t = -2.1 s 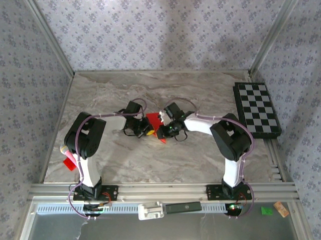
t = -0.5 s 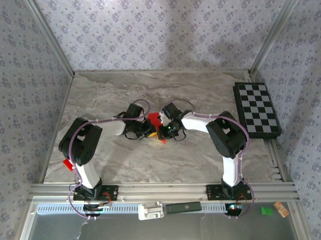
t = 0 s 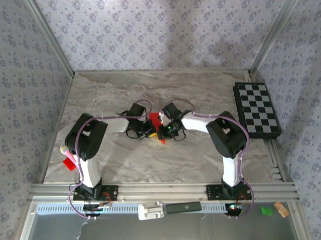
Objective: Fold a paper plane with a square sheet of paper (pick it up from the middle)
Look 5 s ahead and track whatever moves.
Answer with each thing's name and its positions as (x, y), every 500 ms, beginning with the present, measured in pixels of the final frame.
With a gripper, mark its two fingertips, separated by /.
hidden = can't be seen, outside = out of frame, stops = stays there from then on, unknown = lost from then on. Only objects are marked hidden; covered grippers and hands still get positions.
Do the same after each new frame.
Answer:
robot's left gripper: (156, 133)/(156, 133) (155, 134)/(155, 134) (155, 134)/(156, 134) (156, 134)/(156, 134) (156, 133)/(157, 132) (158, 132)/(159, 132) (157, 133)/(158, 133) (144, 124)/(145, 124) (140, 119)/(143, 116) (145, 127)/(148, 124) (149, 129)/(152, 127)
robot's right gripper: (159, 138)/(160, 138) (160, 139)/(161, 139) (163, 144)/(164, 144) (162, 137)/(163, 137) (162, 139)/(162, 139) (162, 140)/(162, 140) (163, 140)/(163, 140) (163, 139)/(163, 139) (158, 126)/(162, 126) (160, 130)/(163, 130) (163, 128)/(166, 128)

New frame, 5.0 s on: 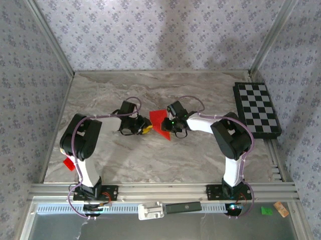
robot's left gripper: (149, 129)/(152, 126) (152, 127)/(154, 125) (154, 126)/(156, 124) (155, 125)/(156, 124) (154, 125)/(155, 125) (154, 126)/(155, 126) (154, 126)/(155, 126) (154, 126)/(155, 125) (141, 124)/(145, 119) (150, 126)/(153, 122) (153, 127)/(156, 123)
robot's right gripper: (163, 128)/(166, 128) (164, 128)/(167, 128) (164, 128)/(167, 128) (164, 128)/(167, 128) (169, 120)/(175, 119) (162, 133)/(167, 129) (162, 135)/(166, 132) (164, 133)/(166, 132) stops

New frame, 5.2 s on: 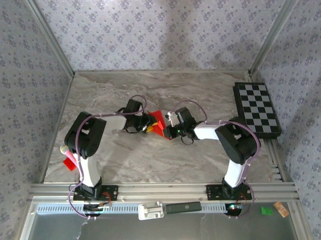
robot's left gripper: (153, 128)/(157, 124) (152, 129)/(157, 124) (152, 129)/(157, 125) (151, 129)/(156, 125) (154, 123)/(157, 121) (158, 122)/(160, 120) (159, 125)/(160, 123) stops

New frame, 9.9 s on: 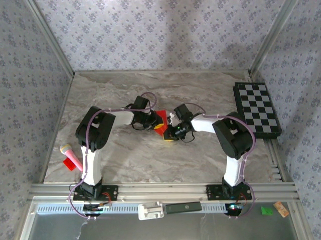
robot's left gripper: (162, 126)/(163, 124) (162, 126)/(163, 124) (162, 126)/(163, 125) (162, 126)/(163, 124) (164, 125)/(165, 124) (164, 129)/(165, 128) (161, 125)/(163, 124) (155, 117)/(157, 116) (142, 106)/(144, 105) (156, 118)/(157, 117) (157, 119)/(159, 119)
robot's right gripper: (164, 139)/(165, 139) (165, 138)/(166, 138) (165, 134)/(166, 134) (167, 135)/(167, 135) (167, 135)/(167, 135) (167, 136)/(167, 136) (169, 135)/(169, 135) (169, 134)/(169, 134) (170, 135)/(170, 135) (168, 131)/(169, 131) (164, 128)/(165, 128)

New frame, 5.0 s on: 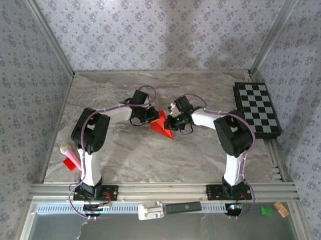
red folded paper: (160, 123) (160, 123) (160, 123) (161, 123) (160, 122) (160, 122) (160, 122) (158, 115) (156, 105) stops
robot's left gripper: (158, 119)/(159, 119) (157, 122)/(158, 121) (157, 121)/(158, 121) (158, 122)/(159, 121) (148, 108)/(154, 104) (127, 123)/(136, 112) (129, 120)/(138, 108) (141, 117)/(149, 108) (152, 111)/(157, 106) (157, 104)/(159, 101) (157, 103)/(159, 101)
robot's right gripper: (164, 128)/(165, 128) (165, 130)/(165, 130) (168, 135)/(169, 135) (173, 140)/(173, 140) (168, 119)/(173, 120) (162, 116)/(165, 116) (162, 117)/(163, 117) (161, 106)/(161, 106) (159, 100)/(159, 100) (158, 97)/(158, 97) (159, 97)/(159, 97)

